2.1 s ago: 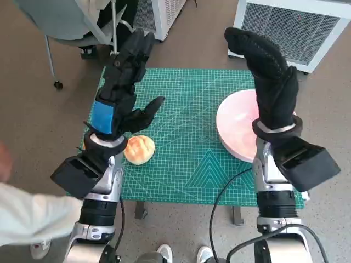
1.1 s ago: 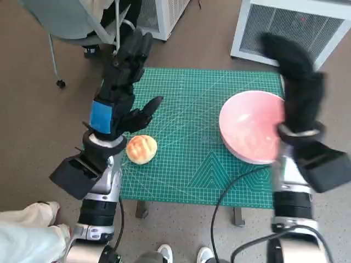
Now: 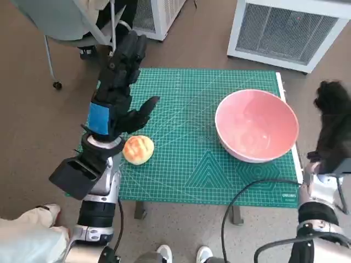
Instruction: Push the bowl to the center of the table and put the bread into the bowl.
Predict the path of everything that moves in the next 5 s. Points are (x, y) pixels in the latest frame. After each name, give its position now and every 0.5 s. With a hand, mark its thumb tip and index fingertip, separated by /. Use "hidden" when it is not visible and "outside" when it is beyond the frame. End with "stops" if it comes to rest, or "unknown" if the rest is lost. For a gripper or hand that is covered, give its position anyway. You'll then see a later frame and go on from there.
pink bowl: (257, 126) (256, 126) (241, 126) (221, 126) (208, 126) (203, 125) stops
left robot hand: (158, 98)/(144, 36) (155, 97)/(141, 36) (153, 98)/(139, 37) (149, 102)/(135, 41) (145, 105)/(131, 45) (131, 111)/(119, 54) (109, 122)/(106, 69) (87, 139)/(100, 93) (65, 155)/(93, 116) (69, 164)/(101, 127) (79, 164)/(112, 129)
right robot hand: (350, 93)/(326, 84) (331, 106)/(308, 99) (308, 108)/(287, 104) (291, 95)/(269, 91) (281, 85)/(257, 82) (279, 76)/(255, 72) (281, 69)/(249, 59) (276, 80)/(226, 57) (270, 92)/(202, 56) (269, 94)/(200, 60) (272, 95)/(203, 60)

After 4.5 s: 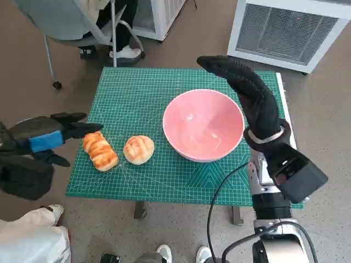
long ridged bread roll: (100, 151) (100, 151) (100, 151) (100, 151) (98, 150) (93, 149) (98, 130) (105, 107) (132, 105) (164, 109) (196, 112)
left robot hand: (69, 164)/(101, 127) (79, 164)/(112, 129) (91, 165)/(122, 135) (95, 165)/(123, 140) (93, 162)/(115, 147) (88, 160)/(110, 146) (91, 142)/(116, 125) (95, 120)/(124, 99) (122, 118)/(152, 98) (154, 121)/(184, 102) (186, 124)/(216, 106)
right robot hand: (269, 94)/(200, 60) (272, 95)/(203, 60) (276, 96)/(206, 61) (278, 98)/(209, 62) (279, 99)/(211, 64) (278, 99)/(211, 64) (279, 99)/(211, 64) (280, 100)/(213, 64) (286, 100)/(219, 64) (292, 101)/(226, 64) (299, 101)/(233, 65)

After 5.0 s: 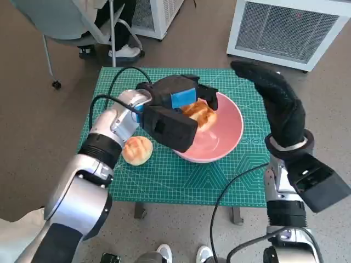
long ridged bread roll: (196, 112) (201, 123) (203, 128) (204, 130) stops
round bread bun: (139, 150) (139, 150) (139, 150) (139, 150) (139, 150) (139, 150) (139, 150) (141, 148) (138, 143) (132, 122) (160, 89)
left robot hand: (186, 124)/(216, 106) (185, 127)/(219, 99) (167, 123)/(205, 80) (147, 133)/(181, 90) (127, 144)/(158, 101) (129, 156)/(159, 117) (133, 161)/(162, 131) (137, 160)/(163, 135) (134, 155)/(156, 137) (127, 135)/(151, 116) (152, 106)/(180, 81)

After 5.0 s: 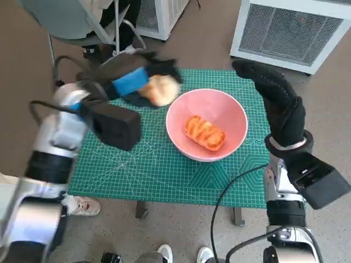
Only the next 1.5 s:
round bread bun: (160, 89) (171, 107) (183, 125) (195, 142)
left robot hand: (152, 106)/(180, 81) (165, 115)/(193, 83) (177, 123)/(206, 85) (190, 132)/(218, 88)
right robot hand: (299, 99)/(234, 65) (303, 98)/(237, 63) (307, 97)/(240, 61) (311, 96)/(243, 60)

